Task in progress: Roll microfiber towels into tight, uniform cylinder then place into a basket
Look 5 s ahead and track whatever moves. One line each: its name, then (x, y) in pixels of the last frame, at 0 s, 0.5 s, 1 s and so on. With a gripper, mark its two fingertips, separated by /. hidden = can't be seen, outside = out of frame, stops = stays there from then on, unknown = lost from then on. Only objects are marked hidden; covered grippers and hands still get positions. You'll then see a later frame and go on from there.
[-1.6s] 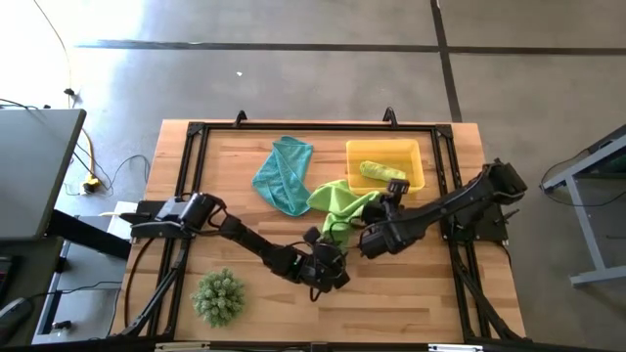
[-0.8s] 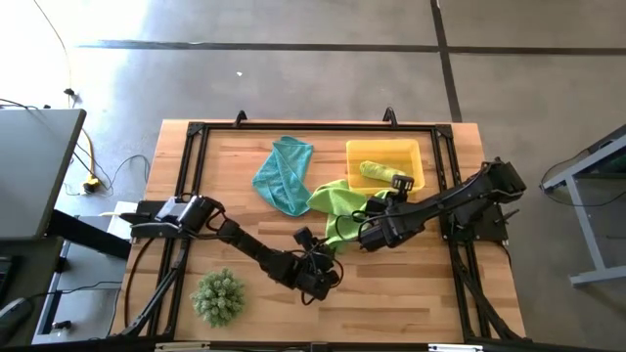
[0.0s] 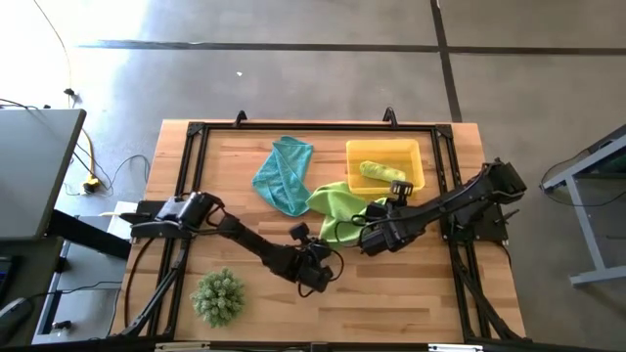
green microfiber towel: (341, 212) (336, 213) (331, 214) (324, 229) (330, 243) (327, 217) (322, 254) (320, 263) (320, 261) stops
robot's left gripper: (324, 242)/(324, 242) (310, 229)/(310, 229) (296, 199)/(296, 199) (288, 251)/(288, 251) (279, 210)/(279, 210) (279, 212)/(279, 212) (285, 282)/(285, 282) (286, 293)/(286, 293) (291, 270)/(291, 270) (289, 249)/(289, 249) (292, 238)/(292, 238)
robot's right gripper: (390, 201)/(390, 201) (386, 204)/(386, 204) (376, 190)/(376, 190) (376, 221)/(376, 221) (383, 196)/(383, 196) (382, 202)/(382, 202) (378, 273)/(378, 273) (379, 278)/(379, 278) (373, 261)/(373, 261) (371, 246)/(371, 246) (370, 235)/(370, 235)

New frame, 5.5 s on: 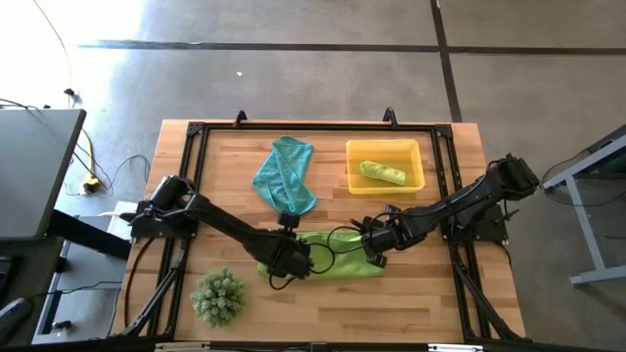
robot's left gripper: (292, 237)/(292, 237) (291, 235)/(291, 235) (291, 235)/(291, 235) (283, 234)/(283, 234) (280, 232)/(280, 235) (276, 245)/(277, 252) (287, 254)/(288, 262) (289, 261)/(290, 268) (317, 287)/(316, 295) (292, 271)/(291, 278) (298, 293)/(298, 300)
robot's right gripper: (371, 236)/(371, 236) (371, 236)/(372, 235) (372, 247)/(374, 239) (366, 253)/(368, 245) (361, 252)/(362, 244) (365, 230)/(366, 223) (371, 247)/(374, 240) (368, 247)/(372, 241) (363, 233)/(367, 226) (339, 249)/(344, 243) (342, 246)/(346, 239)

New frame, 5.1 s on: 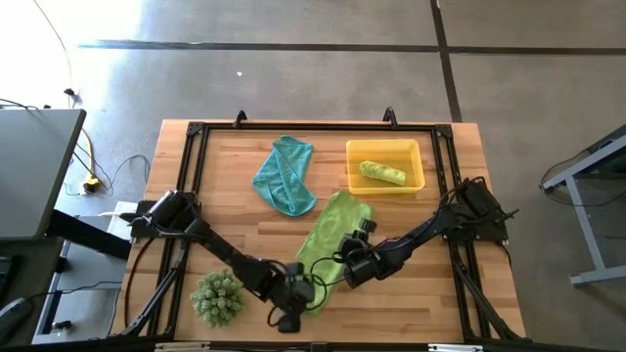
robot's left gripper: (308, 298)/(308, 306) (306, 281)/(305, 288) (288, 286)/(287, 293) (311, 305)/(309, 313) (315, 298)/(311, 305) (319, 299)/(313, 309) (319, 291)/(316, 301) (318, 296)/(316, 301) (315, 307)/(314, 311) stops
robot's right gripper: (342, 241)/(344, 234) (336, 253)/(339, 247) (329, 276)/(331, 269) (346, 264)/(348, 256) (359, 292)/(357, 284) (363, 299)/(358, 291) (359, 305)/(354, 297) (359, 307)/(356, 300) (363, 310)/(362, 308) (360, 322)/(355, 313) (359, 328)/(354, 320)

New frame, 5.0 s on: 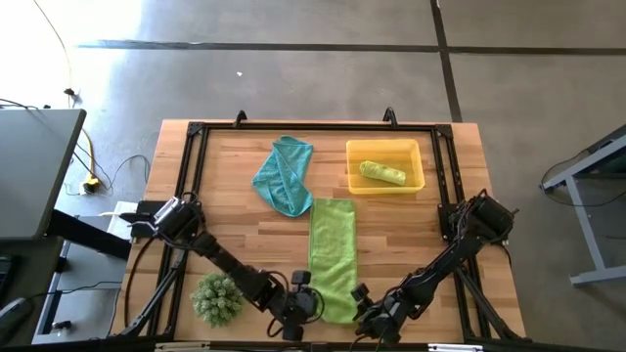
robot's left gripper: (317, 306)/(316, 315) (319, 318)/(317, 327) (318, 323)/(315, 332) (322, 318)/(319, 327) (319, 315)/(316, 324) (329, 297)/(327, 305) (325, 300)/(325, 305) (325, 300)/(325, 304) (326, 299)/(325, 308) (331, 307)/(329, 318) (327, 303)/(324, 314)
robot's right gripper: (359, 328)/(354, 320) (357, 323)/(356, 322) (360, 322)/(360, 322) (357, 318)/(357, 318) (358, 295)/(358, 295) (360, 293)/(360, 293) (361, 294)/(362, 291) (358, 309)/(357, 300) (359, 308)/(358, 295) (361, 303)/(360, 296) (361, 300)/(361, 299)

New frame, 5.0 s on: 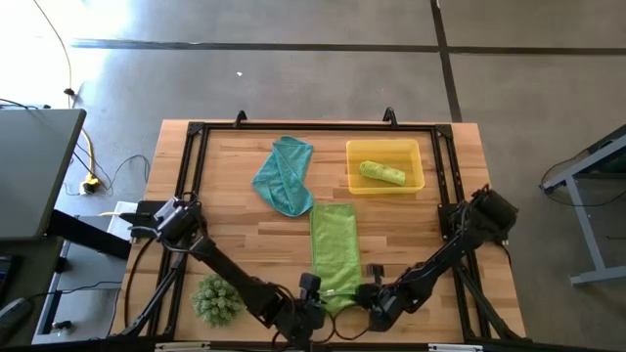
robot's left gripper: (327, 303)/(324, 314) (325, 303)/(322, 313) (321, 303)/(321, 311) (319, 319)/(319, 319) (325, 305)/(325, 305) (321, 294)/(321, 295) (320, 294)/(320, 295) (319, 295)/(319, 295) (319, 295)/(319, 296) (319, 295)/(320, 297) (317, 309)/(316, 318)
robot's right gripper: (361, 300)/(361, 299) (360, 298)/(360, 298) (361, 303)/(361, 303) (360, 310)/(360, 310) (361, 308)/(361, 308) (360, 307)/(360, 307) (362, 316)/(359, 305) (355, 311)/(352, 303) (360, 302)/(358, 294) (360, 301)/(358, 290) (360, 295)/(360, 293)

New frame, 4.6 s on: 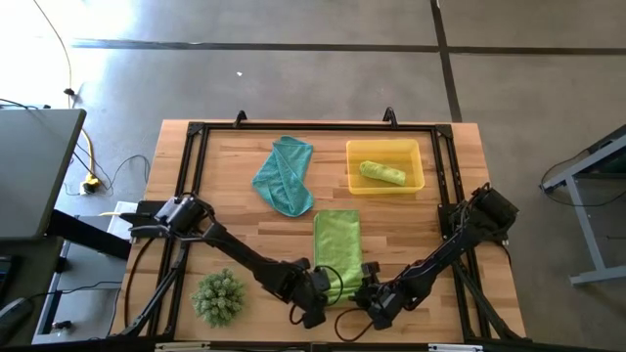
green microfiber towel: (337, 256) (339, 257) (340, 257) (339, 259) (329, 267) (326, 269) (327, 269) stops
robot's left gripper: (317, 295)/(319, 299) (320, 310)/(318, 319) (326, 297)/(324, 309) (320, 292)/(320, 302) (317, 321)/(317, 322) (311, 310)/(311, 311) (312, 308)/(312, 309) (313, 307)/(313, 308) (313, 306)/(313, 307) (313, 306)/(313, 307) (310, 300)/(311, 306)
robot's right gripper: (361, 301)/(359, 290) (360, 295)/(360, 294) (358, 298)/(358, 298) (356, 301)/(356, 301) (355, 313)/(355, 313) (350, 305)/(350, 303) (362, 324)/(357, 315) (352, 314)/(349, 307) (350, 316)/(345, 302) (348, 306)/(345, 294) (352, 297)/(351, 294)

